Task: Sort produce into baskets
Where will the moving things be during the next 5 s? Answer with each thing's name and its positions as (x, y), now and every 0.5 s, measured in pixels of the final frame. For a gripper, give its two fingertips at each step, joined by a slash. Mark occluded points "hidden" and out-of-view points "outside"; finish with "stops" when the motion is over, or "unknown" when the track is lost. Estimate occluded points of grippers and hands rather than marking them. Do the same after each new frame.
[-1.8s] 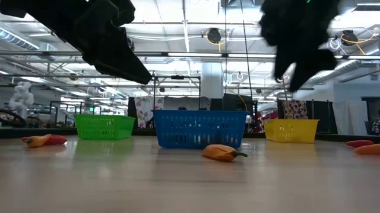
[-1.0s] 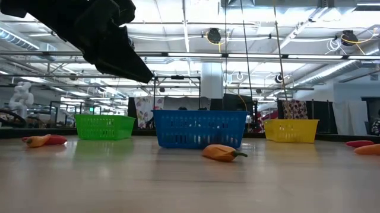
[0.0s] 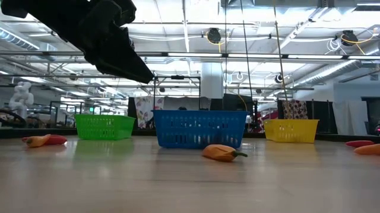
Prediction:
white garlic bulb: hidden hidden hidden hidden (346, 66) (303, 81) (277, 91) hidden hidden hidden hidden
robot's left gripper: (151, 81)/(153, 78) (152, 80)/(155, 76) (153, 79)/(155, 75) (152, 79)/(156, 75) (153, 79)/(157, 76) (153, 79)/(157, 76) (118, 91)/(122, 90) (114, 87)/(116, 85) (104, 93)/(107, 93) (107, 83)/(108, 78) outside
robot's right gripper: outside outside outside outside (369, 81)/(369, 81) (310, 95)/(310, 95) (287, 108)/(287, 108) (288, 118)/(293, 116) (283, 113)/(290, 112) (236, 52)/(241, 60) outside

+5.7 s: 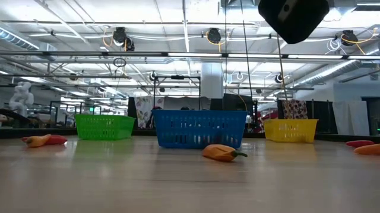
white garlic bulb: hidden hidden hidden hidden hidden hidden hidden (92, 65) (123, 61) (138, 48) (142, 44)
robot's left gripper: outside outside outside outside outside outside outside (93, 65)/(92, 56) (119, 59)/(119, 48) (138, 46)/(139, 32) (139, 44)/(140, 30)
robot's right gripper: outside outside outside outside outside outside outside outside (132, 19)/(137, 6) (145, 38)/(149, 23) (150, 36)/(152, 28)

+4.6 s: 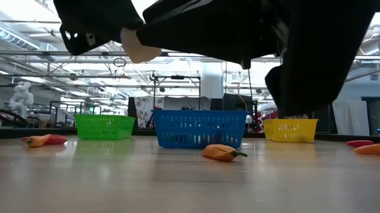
white garlic bulb: (141, 44) (142, 44) (155, 51) (217, 75) (281, 99) (297, 120) hidden hidden hidden hidden hidden
robot's left gripper: (140, 44)/(141, 30) (140, 44)/(141, 30) (147, 47)/(149, 20) (126, 10)/outside (138, 33)/(146, 23) (136, 43)/(144, 34) (137, 45)/(145, 37) (138, 47)/(146, 39) (135, 49)/(143, 42) (125, 47)/(133, 44) (112, 81)/(122, 82)
robot's right gripper: (145, 38)/(149, 23) (151, 33)/(152, 29) (164, 37)/(164, 37) (216, 65)/(216, 65) (275, 94)/(275, 94) (292, 116)/(292, 116) (287, 122)/(287, 122) (289, 121)/(290, 120) (288, 115)/(291, 111) (231, 96)/(232, 98) (220, 109)/(219, 108)

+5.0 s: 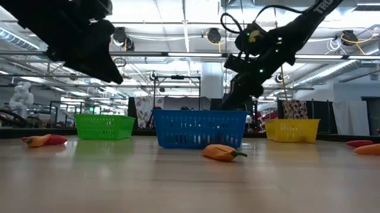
white garlic bulb: hidden hidden hidden hidden (208, 113) (255, 104) (283, 115) (287, 123) hidden hidden hidden
robot's left gripper: (112, 81)/(122, 82) (115, 78)/(125, 78) (117, 81)/(127, 82) (117, 81)/(127, 82) (117, 81)/(127, 82) (117, 83)/(127, 84) (118, 83)/(127, 83) (121, 80)/(130, 79) (123, 77)/(132, 77) (132, 76)/(140, 73) (158, 38)/(164, 25)
robot's right gripper: (220, 109)/(219, 108) (215, 133)/(215, 129) (210, 141)/(209, 137) (207, 140)/(207, 139) (218, 119)/(218, 119) (273, 99)/(273, 99) (300, 117)/(300, 117) (303, 123)/(302, 122) (294, 103)/(294, 102) (305, 66)/(304, 67) outside

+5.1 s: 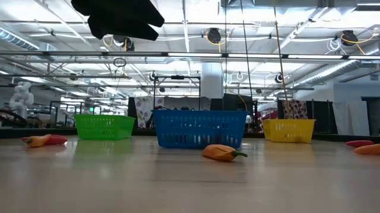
robot's left gripper: (159, 37)/(164, 23) (163, 39)/(169, 26) (163, 39)/(169, 26) (161, 41)/(167, 29) (127, 54)/(126, 49) (128, 37)/(131, 31) (126, 36)/(129, 29) (123, 39)/(124, 30) (64, 103)/(76, 101) (49, 114)/(69, 113) (30, 135)/(52, 137)
robot's right gripper: outside outside outside outside outside (215, 83)/(217, 85) (199, 97)/(205, 99) (214, 69)/(218, 73) outside outside outside

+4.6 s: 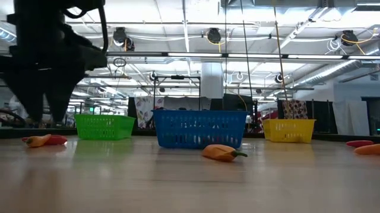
small orange pepper: (37, 141) (37, 141) (37, 141) (48, 135) (80, 115) (102, 100) (105, 115) (103, 133) stops
robot's left gripper: (39, 121)/(60, 121) (29, 137)/(50, 139) (20, 152)/(42, 155) (25, 155)/(34, 156) (75, 111)/(77, 111) (96, 103)/(97, 103) (99, 105)/(104, 105) (105, 104)/(112, 102) (99, 77)/(100, 67) (81, 67)/(77, 56) outside

